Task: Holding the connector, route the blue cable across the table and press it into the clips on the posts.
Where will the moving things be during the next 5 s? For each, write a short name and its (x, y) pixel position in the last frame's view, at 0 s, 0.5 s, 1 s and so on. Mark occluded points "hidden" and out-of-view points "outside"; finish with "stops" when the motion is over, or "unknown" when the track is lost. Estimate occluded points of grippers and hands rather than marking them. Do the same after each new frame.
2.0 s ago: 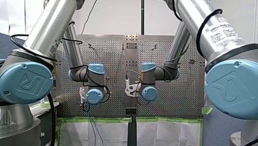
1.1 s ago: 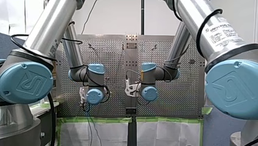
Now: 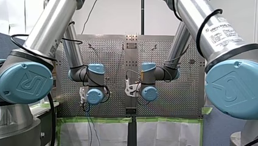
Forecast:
thin blue cable: (92, 115) (92, 115) (92, 115) (92, 115) (92, 115) (93, 115) (92, 115) (91, 113) (90, 110) (87, 106) (84, 102)
robot's left gripper: (105, 88) (105, 88) (105, 88) (105, 88) (108, 87) (108, 87) (108, 87) (107, 84) (102, 73) (96, 67) (88, 61)
robot's right gripper: (138, 87) (138, 87) (138, 87) (138, 87) (138, 87) (138, 87) (135, 90) (136, 88) (133, 79) (128, 63) (125, 51)

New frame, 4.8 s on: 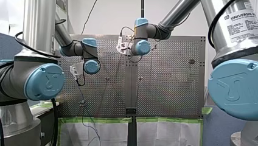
thin blue cable: (85, 103) (83, 101) (82, 99) (80, 97) stops
robot's left gripper: (90, 63) (86, 55) (85, 47) (83, 45) (82, 46) (82, 47) (81, 49) (81, 49) (82, 53) stops
robot's right gripper: (126, 53) (122, 53) (120, 49) (118, 49) (115, 50) (114, 45) (115, 44) (114, 47) (114, 46) (114, 42) (114, 37)

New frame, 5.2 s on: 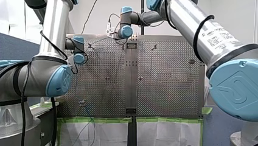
robot's left gripper: (82, 55) (82, 59) (81, 59) (81, 56) (81, 54) (85, 52) (92, 57) (96, 55) (94, 51) (94, 46) (96, 46)
robot's right gripper: (115, 37) (113, 40) (112, 45) (113, 53) (114, 56) (114, 56) (116, 58) stops

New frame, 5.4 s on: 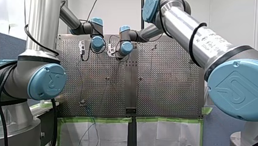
thin blue cable: (83, 96) (83, 96) (83, 96) (83, 96) (82, 96) (83, 96) (84, 93) (85, 92) (86, 90) (86, 89) (87, 88)
robot's left gripper: (97, 47) (98, 49) (98, 49) (96, 51) (96, 56) (97, 62) (96, 76) (100, 78) (99, 80) (99, 79) (98, 77)
robot's right gripper: (117, 58) (118, 58) (118, 58) (118, 58) (120, 59) (119, 62) (120, 71) (123, 78) (125, 79) (124, 78) (128, 77)

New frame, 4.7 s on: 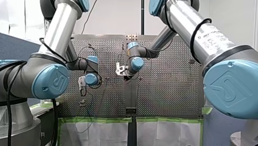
thin blue cable: (87, 89) (88, 86) (89, 84) (89, 83) (89, 84) (89, 85) (89, 86) (88, 89) stops
robot's left gripper: (99, 80) (98, 76) (98, 78) (97, 79) (95, 79) (97, 82) (102, 78) (108, 75) (111, 73) (113, 76) (116, 79)
robot's right gripper: (125, 78) (129, 75) (132, 73) (131, 73) (129, 74) (128, 79) stops

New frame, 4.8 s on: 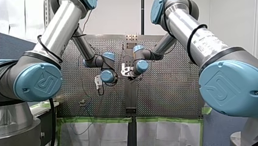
thin blue cable: (87, 89) (87, 89) (87, 89) (87, 89) (89, 86) (91, 80) (93, 75) (94, 73) stops
robot's left gripper: (115, 78) (116, 80) (115, 78) (114, 76) (114, 70) (114, 61) (114, 49) (115, 44) (114, 45) (115, 47) (114, 48)
robot's right gripper: (129, 78) (129, 78) (129, 78) (129, 76) (130, 66) (131, 55) (133, 42) (133, 41) (133, 45) (135, 46) (140, 46)

